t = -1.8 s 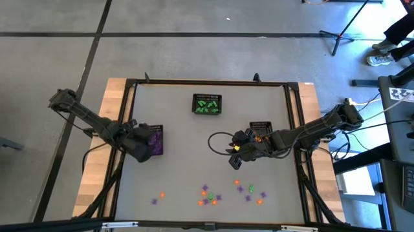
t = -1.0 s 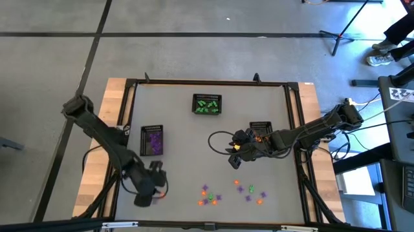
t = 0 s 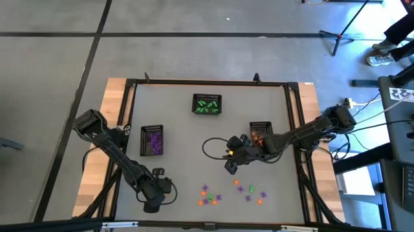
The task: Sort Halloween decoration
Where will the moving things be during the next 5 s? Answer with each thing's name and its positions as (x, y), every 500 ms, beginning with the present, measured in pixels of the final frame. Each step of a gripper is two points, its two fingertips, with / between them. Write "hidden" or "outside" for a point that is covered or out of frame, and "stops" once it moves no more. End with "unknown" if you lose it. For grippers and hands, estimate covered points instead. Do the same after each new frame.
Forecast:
robot's left gripper: (162, 192)/(162, 197) (163, 192)/(163, 192) (169, 174)/(169, 174) (151, 133)/(151, 133) (152, 137)/(153, 143) (155, 192)/(151, 199) (156, 200)/(154, 206) (154, 195)/(152, 202) (158, 189)/(157, 194) (159, 188)/(159, 188) (161, 163)/(161, 163)

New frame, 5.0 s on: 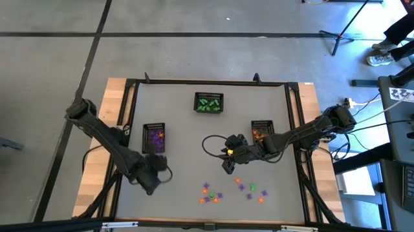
black basket of purple spiders: (154, 138) (154, 138) (154, 138) (154, 138) (154, 138) (155, 138) (155, 137) (155, 139) (156, 139) (159, 138) (163, 138)
robot's left gripper: (161, 163)/(161, 163) (148, 137)/(148, 137) (148, 135)/(149, 139) (156, 134)/(157, 139) (159, 131)/(160, 135) (159, 133)/(160, 137) (162, 131)/(164, 135) (164, 132)/(165, 136) (162, 135)/(164, 140) (165, 138)/(166, 141) (170, 137)/(170, 137)

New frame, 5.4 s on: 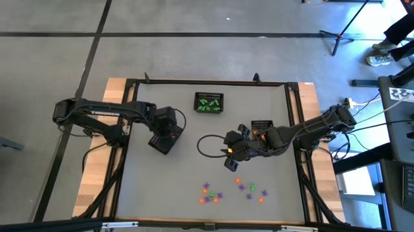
small orange pumpkin: (173, 136) (173, 134) (173, 134) (173, 134) (173, 134) (173, 134) (179, 131) (194, 123) hidden hidden hidden
robot's left gripper: (171, 137)/(171, 137) (170, 135)/(170, 135) (170, 135)/(170, 135) (172, 134)/(172, 134) (170, 134)/(170, 134) (170, 134)/(170, 134) (169, 132)/(169, 132) (167, 132)/(167, 132) (166, 133)/(167, 135) (163, 129)/(165, 131) (157, 128)/(159, 130)
robot's right gripper: (221, 150)/(224, 144) (194, 138)/(196, 132) (179, 135)/(182, 126) (172, 140)/(174, 130) (172, 138)/(173, 133) (173, 136)/(173, 135) (177, 135)/(177, 135) (193, 124)/(193, 124) (221, 122)/(221, 122) (255, 136)/(255, 136) (259, 140)/(264, 136)

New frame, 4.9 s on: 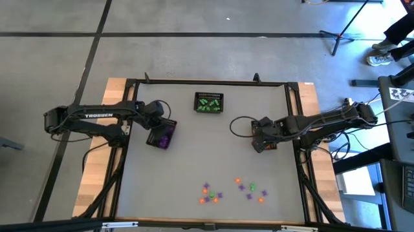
small green decoration: (252, 187) (252, 187) (252, 187) (252, 187) hidden hidden hidden (242, 165) (230, 140) (215, 108) (212, 104)
robot's left gripper: (158, 128)/(161, 130) (157, 128)/(160, 129) (171, 109)/(173, 112) (181, 116)/(182, 120) (182, 121)/(183, 125) stops
robot's right gripper: (259, 140)/(264, 137) (257, 140)/(262, 135) (245, 158)/(247, 151) (261, 188)/(263, 181) (251, 182)/(256, 179) (250, 187)/(255, 185) (255, 188)/(256, 187) (241, 174)/(241, 173) (222, 108)/(223, 108) (214, 95)/(216, 95) (211, 106)/(214, 103)

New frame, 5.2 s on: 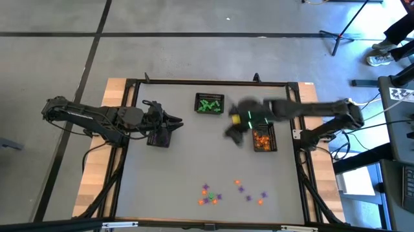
robot's right gripper: (222, 135)/(224, 131) (260, 193)/(262, 187) (265, 198)/(269, 195) (266, 198)/(270, 195) (268, 193)/(272, 189) (262, 186)/(265, 183) (262, 192)/(266, 188) (262, 191)/(263, 191) (262, 189)/(262, 188) (265, 177)/(265, 177) (257, 188)/(259, 186)

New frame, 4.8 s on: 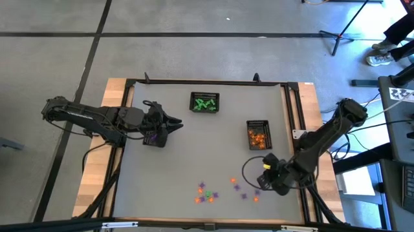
small purple spider: (257, 192) hidden hidden hidden hidden (214, 139) (214, 138) (213, 137) (212, 137) (209, 139) (206, 140)
robot's left gripper: (182, 122)/(183, 126) (182, 121)/(183, 125) (182, 120)/(183, 124) (181, 120)/(182, 123) (185, 124)/(186, 128) (204, 144)/(204, 146) (210, 140)/(210, 142) (211, 136)/(211, 139) (211, 136)/(211, 139) (210, 137)/(211, 140) (209, 139)/(209, 142)
robot's right gripper: (261, 177)/(261, 177) (254, 193)/(258, 189) (259, 190)/(261, 187) (254, 187)/(254, 187) (235, 168)/(235, 168) (215, 141)/(215, 141) (215, 140)/(215, 140) (215, 140)/(215, 140) (214, 137)/(214, 137) (205, 140)/(205, 140) (208, 141)/(208, 141)

